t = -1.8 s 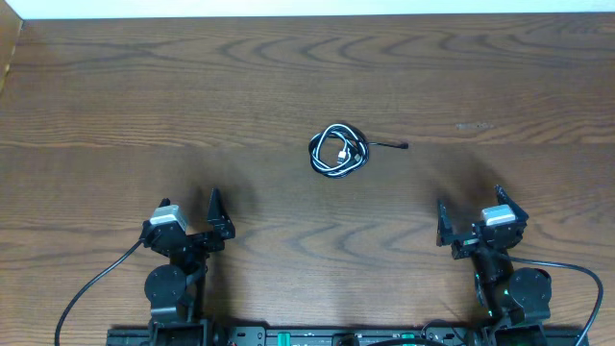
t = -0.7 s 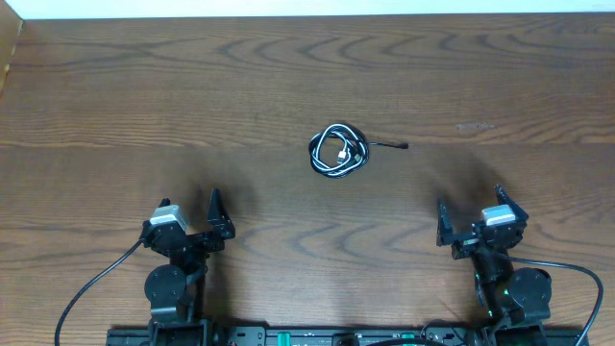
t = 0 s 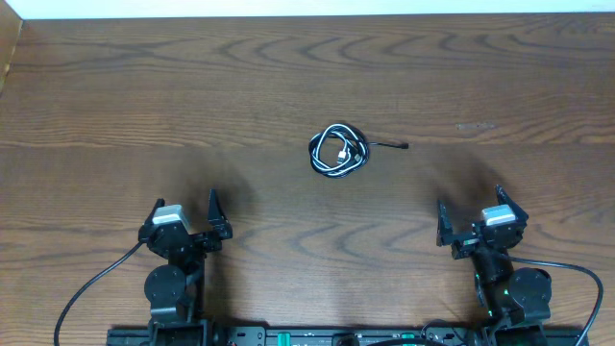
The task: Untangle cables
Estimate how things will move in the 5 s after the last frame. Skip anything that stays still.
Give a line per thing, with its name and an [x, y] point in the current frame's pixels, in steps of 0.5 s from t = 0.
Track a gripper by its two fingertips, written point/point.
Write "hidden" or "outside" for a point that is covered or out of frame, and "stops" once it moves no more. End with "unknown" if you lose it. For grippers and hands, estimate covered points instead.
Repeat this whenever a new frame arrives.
black cable: [342, 150] [342, 150] [342, 150] [342, 150] [342, 150] [342, 150] [342, 150] [342, 150] [342, 150] [341, 150] [334, 140]
robot's left gripper: [165, 200]/[214, 192] [164, 199]/[213, 192] [195, 192]/[242, 197] [221, 135]/[267, 153] [282, 94]/[326, 114] [292, 100]/[333, 113] [297, 126]/[327, 134] [292, 145]/[310, 146] [305, 144]/[315, 142] [306, 147]/[313, 146] [310, 149]/[311, 149]
robot's right gripper: [439, 201]/[492, 188] [439, 200]/[492, 189] [426, 205]/[473, 192] [429, 174]/[480, 156] [415, 124]/[462, 107] [402, 118]/[441, 104] [398, 122]/[427, 113] [398, 123]/[425, 117] [396, 124]/[423, 118] [393, 125]/[420, 119] [389, 126]/[417, 119]

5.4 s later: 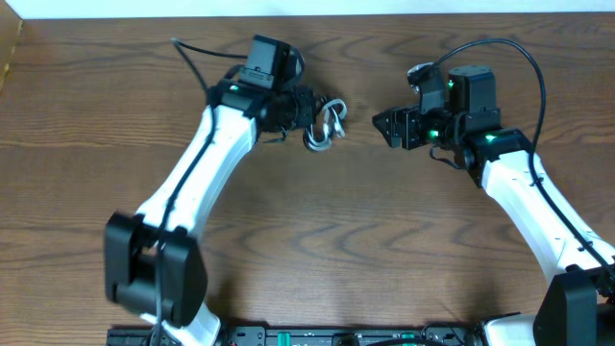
black cable: [321, 119] [328, 123] [338, 121] [339, 121] [339, 123] [339, 122] [344, 123] [352, 127] [341, 129] [349, 145] [359, 146]
white cable: [327, 125] [333, 126] [342, 127] [343, 128] [342, 130] [341, 132] [344, 138] [350, 149] [343, 138] [350, 154] [361, 158]
robot's left gripper: [311, 113]/[313, 113] [326, 112]/[327, 112] [339, 110]/[340, 110] [342, 108]/[344, 108] [344, 110]/[345, 110] [355, 97]/[356, 97] [369, 79]/[370, 79] [360, 68]/[361, 68] [340, 96]/[341, 96] [360, 95]/[361, 95] [362, 98]/[363, 98]
robot's right gripper: [374, 120]/[401, 113] [369, 110]/[393, 107] [357, 103]/[378, 106] [357, 100]/[377, 105] [347, 98]/[364, 103] [341, 113]/[358, 119] [356, 118]/[375, 126] [367, 131]/[386, 141] [375, 132]/[396, 142] [355, 118]/[373, 112] [366, 103]/[367, 103]

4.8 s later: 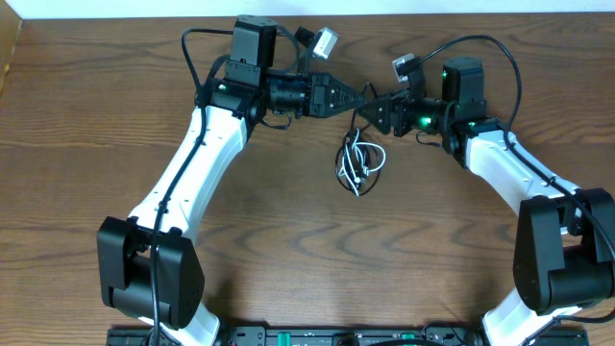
black cable: [357, 152] [362, 136] [355, 152] [356, 167] [356, 159] [368, 145] [371, 143] [371, 143] [368, 146] [352, 134] [342, 113]
white cable: [360, 163] [362, 149] [344, 170] [337, 183] [340, 180] [355, 164] [359, 161] [359, 161] [359, 164] [339, 153] [330, 133]
robot's left gripper: [363, 98]/[363, 98] [361, 98]/[362, 98] [345, 101]/[347, 101] [337, 97]/[338, 97] [304, 120]/[325, 119] [305, 127]/[332, 125] [326, 151]/[343, 149] [325, 164]/[337, 163] [330, 156]/[331, 156] [338, 104]/[339, 104] [345, 99]/[347, 99]
robot's right gripper: [359, 108]/[371, 102] [371, 99]/[371, 99] [407, 131]/[407, 131] [442, 150]/[442, 150] [422, 113]/[422, 113] [412, 90]/[412, 90] [411, 103]/[411, 103] [413, 105]/[413, 105] [409, 114]/[409, 114] [402, 126]/[402, 126] [397, 115]/[397, 115]

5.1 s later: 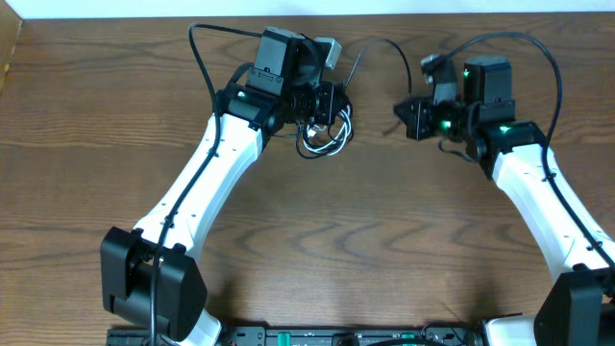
black cable: [341, 110] [350, 108] [342, 107] [338, 109] [333, 119] [325, 119] [320, 113] [315, 117] [335, 122] [334, 128] [329, 127]
white cable: [329, 130] [344, 128] [338, 123] [336, 122] [332, 129] [321, 128] [315, 123] [312, 127] [334, 131] [332, 136] [328, 133]
robot's left gripper: [345, 99]/[347, 99] [347, 91]/[348, 91] [349, 79]/[350, 79] [337, 74]/[339, 73] [335, 69]/[337, 68] [335, 68]/[337, 67] [328, 66]/[329, 65] [310, 75]/[311, 74] [328, 98]/[334, 86] [305, 119]/[337, 91] [213, 86]/[250, 55]
robot's right gripper: [394, 107]/[394, 107] [381, 87]/[381, 87] [351, 100]/[351, 100] [348, 109]/[348, 109] [345, 125]/[345, 125] [334, 141]/[343, 145] [343, 129]/[366, 137] [353, 127]/[380, 134] [364, 141]/[395, 150] [361, 126]/[392, 125] [332, 137]/[360, 118]

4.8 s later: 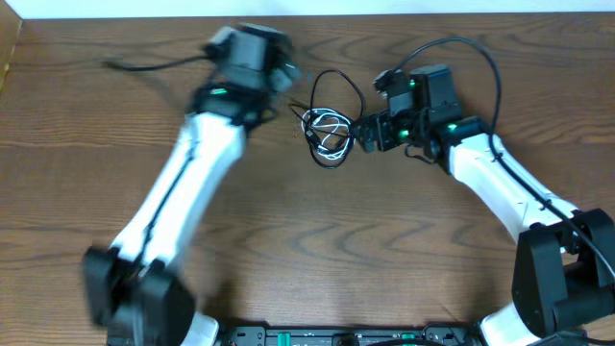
black cable: [330, 126] [329, 128] [329, 134] [344, 140] [366, 144] [368, 144] [373, 145] [383, 147] stops
white cable: [328, 133] [329, 134] [329, 140] [343, 145] [363, 148] [362, 150] [366, 152] [381, 152] [382, 152] stops
robot's left gripper: [240, 89]/[275, 59] [198, 102]/[235, 71] [201, 105]/[237, 75] [231, 107]/[266, 87] [314, 130]/[344, 123] [347, 145]/[364, 141] [366, 158]/[383, 164] [365, 158]/[379, 166] [387, 151]/[399, 162] [391, 148]/[401, 159] [395, 153]/[403, 163]
robot's right gripper: [347, 131]/[377, 118] [311, 123]/[331, 104] [319, 126]/[320, 125] [359, 116]/[359, 116] [372, 129]/[372, 129] [385, 144]/[385, 144] [384, 146]/[384, 146] [396, 129]/[396, 129] [397, 131]/[397, 131] stops

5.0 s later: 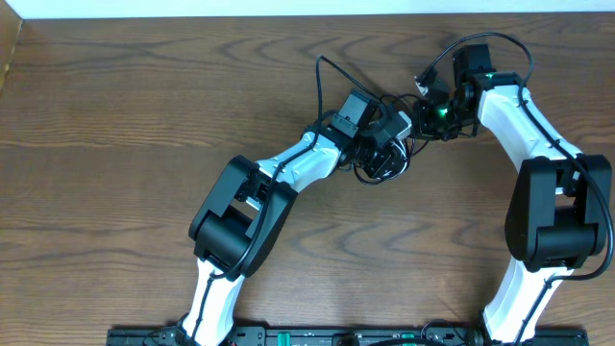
black cable: [387, 147] [389, 147] [388, 143] [388, 144] [382, 127] [380, 134] [382, 134] [392, 133] [401, 137] stops
white cable: [385, 155] [386, 155] [383, 152] [384, 149] [400, 147] stops
robot's left gripper: [395, 153]/[403, 163] [398, 157]/[403, 164] [399, 150]/[400, 151] [367, 121]/[369, 122] [259, 56]/[261, 57] [241, 130]/[243, 130] [257, 119]/[259, 119] [309, 120]/[310, 120] [350, 151]/[361, 156] [332, 139]/[364, 148] [344, 142]/[365, 155]
robot's right gripper: [400, 132]/[400, 132] [402, 132]/[402, 132] [404, 133]/[404, 133] [416, 132]/[416, 132] [438, 131]/[438, 131] [447, 126]/[447, 126] [420, 121]/[447, 127] [421, 109]/[453, 114] [423, 122]/[456, 126] [416, 125]/[447, 127] [423, 123]/[450, 127]

